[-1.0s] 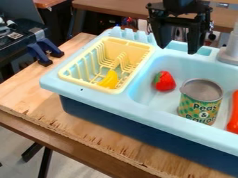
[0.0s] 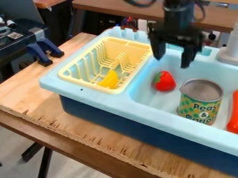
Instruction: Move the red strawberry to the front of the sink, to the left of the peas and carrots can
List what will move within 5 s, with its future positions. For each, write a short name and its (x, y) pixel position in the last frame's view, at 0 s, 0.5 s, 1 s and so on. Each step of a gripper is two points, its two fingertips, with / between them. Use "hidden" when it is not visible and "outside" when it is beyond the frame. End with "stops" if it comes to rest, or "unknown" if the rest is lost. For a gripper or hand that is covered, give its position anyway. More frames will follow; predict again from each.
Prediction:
red toy strawberry: (164, 81) (164, 81) (164, 81) (167, 83) (165, 81) (164, 78) (160, 76) (153, 87) (151, 103) (151, 110) (152, 109)
black robot gripper: (158, 59)/(184, 67) (163, 65)/(187, 76) (157, 72)/(180, 84) (155, 79)/(178, 90) (153, 79)/(177, 89) (151, 77)/(175, 86) (146, 75)/(172, 84) (138, 85)/(166, 95) (136, 101)/(164, 111) (135, 98)/(165, 108) (137, 84)/(169, 91)

